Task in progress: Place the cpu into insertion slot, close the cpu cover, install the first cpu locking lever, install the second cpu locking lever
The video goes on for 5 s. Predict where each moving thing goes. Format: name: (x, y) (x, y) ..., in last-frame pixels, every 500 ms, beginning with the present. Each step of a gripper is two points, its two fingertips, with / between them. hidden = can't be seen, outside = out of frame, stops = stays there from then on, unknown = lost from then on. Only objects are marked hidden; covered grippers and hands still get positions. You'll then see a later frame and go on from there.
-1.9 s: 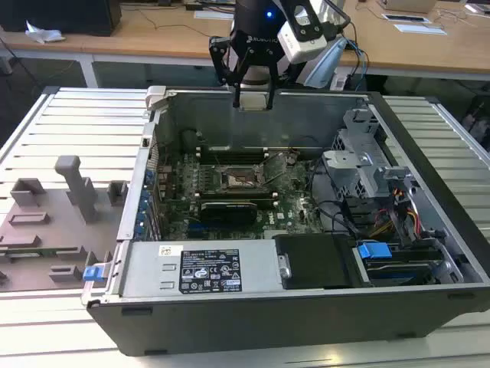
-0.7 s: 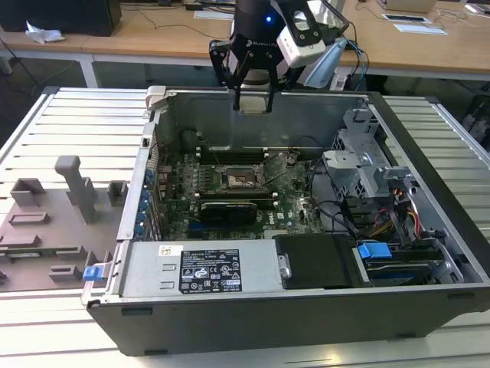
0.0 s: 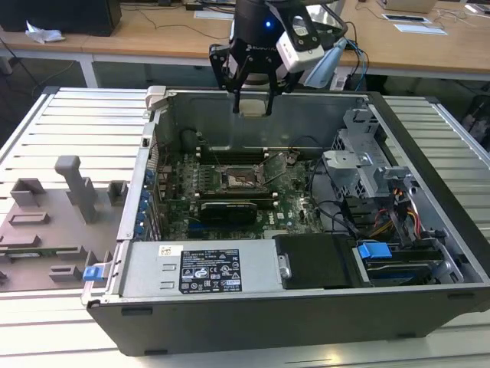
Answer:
silver cpu chip: (252, 108) (252, 110) (252, 112) (251, 114) (251, 117) (251, 121) (251, 124) (250, 128) (249, 133) (249, 136) (248, 143)
gripper: (265, 112)/(238, 111) (265, 114)/(238, 113) (265, 116)/(238, 115) (264, 119)/(238, 118) (264, 122)/(238, 121) (263, 125)/(237, 124) (263, 129)/(237, 128) (263, 132)/(237, 131) (262, 136)/(237, 135) (261, 140)/(237, 140) (261, 146)/(236, 145)

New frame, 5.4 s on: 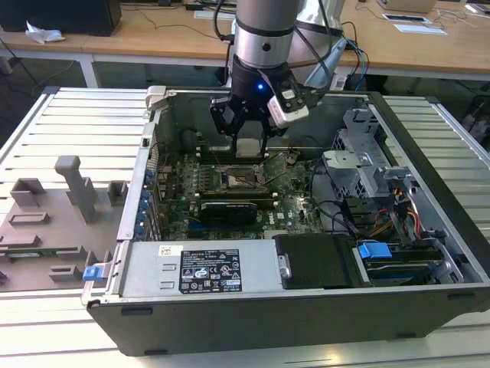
silver cpu chip: (248, 148) (248, 151) (248, 154) (247, 157) (248, 159) stops
gripper: (260, 151)/(236, 150) (260, 154)/(236, 154) (259, 158)/(235, 157) (259, 162)/(235, 161) (258, 164)/(235, 163) (259, 164)/(236, 164) stops

